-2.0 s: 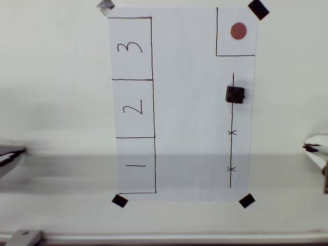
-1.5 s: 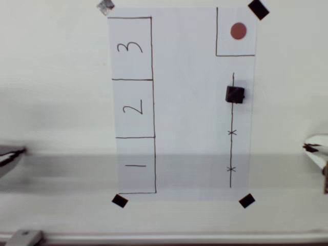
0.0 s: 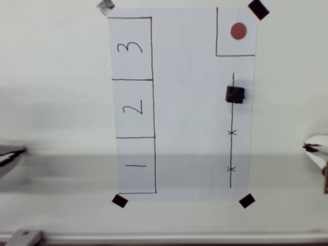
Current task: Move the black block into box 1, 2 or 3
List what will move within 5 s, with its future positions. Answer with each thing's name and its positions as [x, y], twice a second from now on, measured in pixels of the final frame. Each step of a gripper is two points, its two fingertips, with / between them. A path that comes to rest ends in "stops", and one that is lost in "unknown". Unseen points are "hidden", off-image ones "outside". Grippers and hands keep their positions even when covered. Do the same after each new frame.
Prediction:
gripper: [304, 143]/[304, 143] [304, 143]/[304, 143] [304, 143]/[304, 143] [306, 145]/[306, 145] [289, 148]/[288, 158] [262, 130]/[261, 149] [246, 106]/[245, 134] [236, 99]/[236, 128] [229, 107]/[231, 139] [233, 106]/[236, 138] [231, 104]/[235, 134]

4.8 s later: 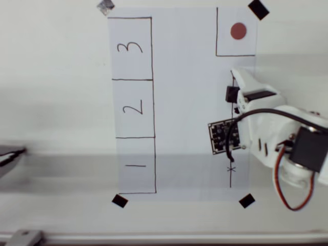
black block: [235, 95] [236, 102] [223, 108] [188, 119] [157, 118] [138, 109] [132, 100] [129, 97] stops
gripper: [234, 105]/[237, 136] [232, 103]/[232, 112] [219, 110]/[219, 119] [187, 121]/[186, 131] [157, 120]/[156, 130] [139, 112]/[139, 121] [135, 107]/[134, 119] [135, 109]/[133, 137] [152, 122]/[150, 152] [189, 138]/[189, 138] [234, 149]/[234, 149]

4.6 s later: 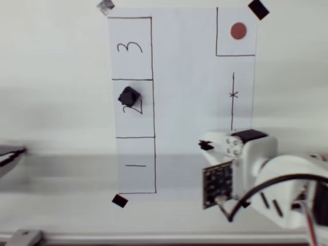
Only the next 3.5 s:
gripper: [199, 140]/[199, 140] [241, 150]/[241, 150] [264, 158]/[264, 158] [269, 155]/[269, 155] [294, 145]/[294, 145] [305, 143]/[305, 143] stops

